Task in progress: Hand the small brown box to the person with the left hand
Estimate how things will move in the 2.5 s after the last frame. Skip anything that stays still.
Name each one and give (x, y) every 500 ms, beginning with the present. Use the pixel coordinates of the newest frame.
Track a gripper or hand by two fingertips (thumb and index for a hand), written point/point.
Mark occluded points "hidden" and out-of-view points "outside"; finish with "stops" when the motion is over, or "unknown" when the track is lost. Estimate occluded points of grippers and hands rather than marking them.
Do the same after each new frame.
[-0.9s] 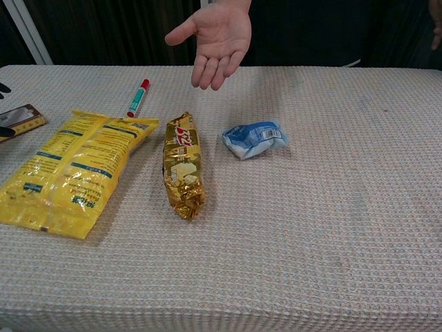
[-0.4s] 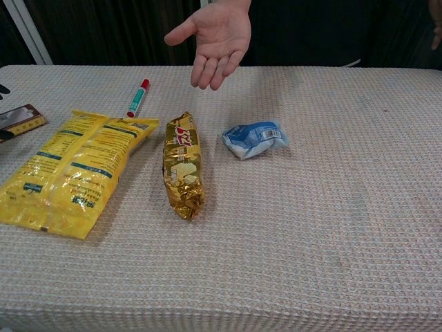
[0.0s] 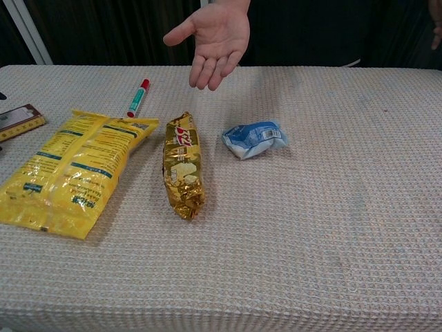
small brown box: (12, 124) (9, 118) (0, 34) (110, 6) (171, 22) (185, 36)
black robot gripper: (2, 149)/(7, 98) (0, 136)/(0, 108) (0, 57)/(0, 24) (112, 14)/(97, 4) (160, 43)/(143, 17) (112, 36)/(99, 4)
human hand on the left: (164, 41)/(192, 86) (163, 41)/(191, 86) (160, 42)/(186, 87) (151, 41)/(174, 86) (149, 39)/(169, 74) (151, 37)/(170, 73)

